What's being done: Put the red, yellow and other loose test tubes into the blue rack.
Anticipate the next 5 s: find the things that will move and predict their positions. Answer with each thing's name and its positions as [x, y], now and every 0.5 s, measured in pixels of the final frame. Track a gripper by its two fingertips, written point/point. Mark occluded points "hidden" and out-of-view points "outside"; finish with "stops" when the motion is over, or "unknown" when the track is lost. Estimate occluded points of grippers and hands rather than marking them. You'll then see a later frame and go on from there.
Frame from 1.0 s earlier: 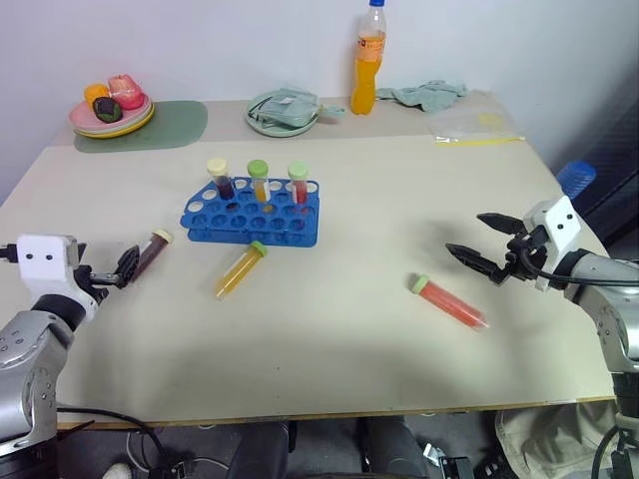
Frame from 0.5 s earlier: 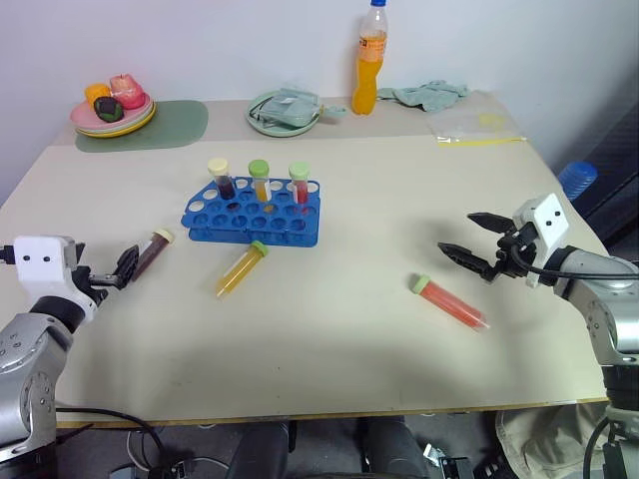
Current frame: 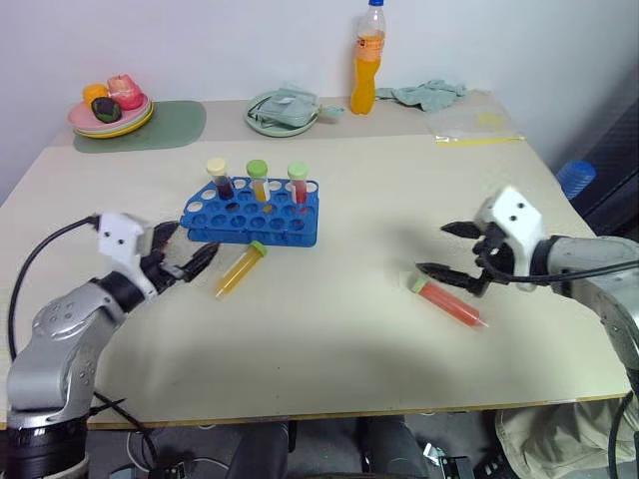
red test tube with pale green cap: [449, 302] [449, 302] [397, 255] [332, 197] [308, 184] [294, 192] [284, 202] [284, 208] [285, 215] [287, 214] [296, 213]
yellow test tube with green cap: [241, 269] [241, 269] [241, 269] [241, 269] [238, 270] [234, 271] [232, 271] [232, 271] [232, 271] [235, 272] [232, 249]
left gripper: [179, 222]/[220, 242] [308, 277]/[329, 324] [271, 265]/[298, 302] [217, 237]/[251, 259] [186, 234]/[226, 250] [187, 237]/[227, 252] [190, 239]/[229, 254] [201, 248]/[232, 266] [212, 257]/[236, 278] [226, 267]/[241, 278] [229, 249]/[241, 260]
right gripper: [440, 228]/[415, 264] [451, 278]/[427, 312] [403, 239]/[382, 263] [339, 187]/[321, 202] [316, 174]/[297, 184] [302, 183]/[284, 190] [292, 194]/[274, 200] [316, 190]/[295, 213] [340, 187]/[316, 226] [319, 242]/[306, 290] [313, 242]/[300, 291]

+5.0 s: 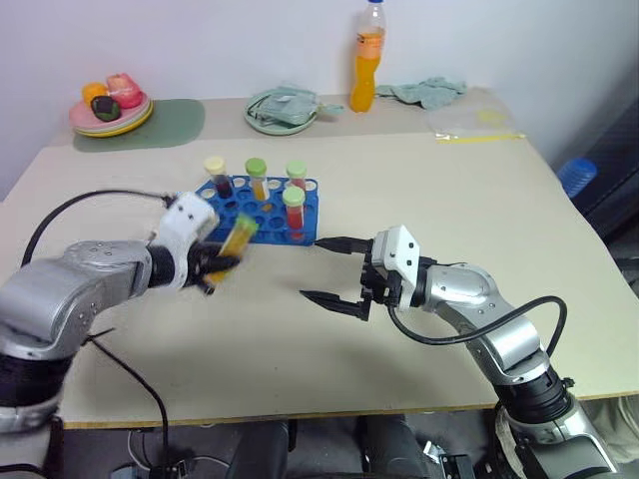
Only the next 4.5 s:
yellow test tube with green cap: [232, 249] [238, 197] [250, 191] [255, 195] [255, 205] [253, 211] [247, 212] [245, 213] [250, 211] [253, 211]
dark brown test tube with cream cap: hidden hidden [145, 256] [145, 256] [145, 256] [141, 255] [123, 248] [80, 200] [187, 186] [212, 188]
left gripper: [229, 249]/[241, 260] [230, 201]/[247, 207] [241, 195]/[259, 195] [202, 181]/[230, 180] [129, 163]/[173, 163] [88, 166]/[137, 168] [96, 205]/[126, 210] [74, 200]/[91, 202] [178, 185]/[197, 188] [203, 185]/[222, 187]

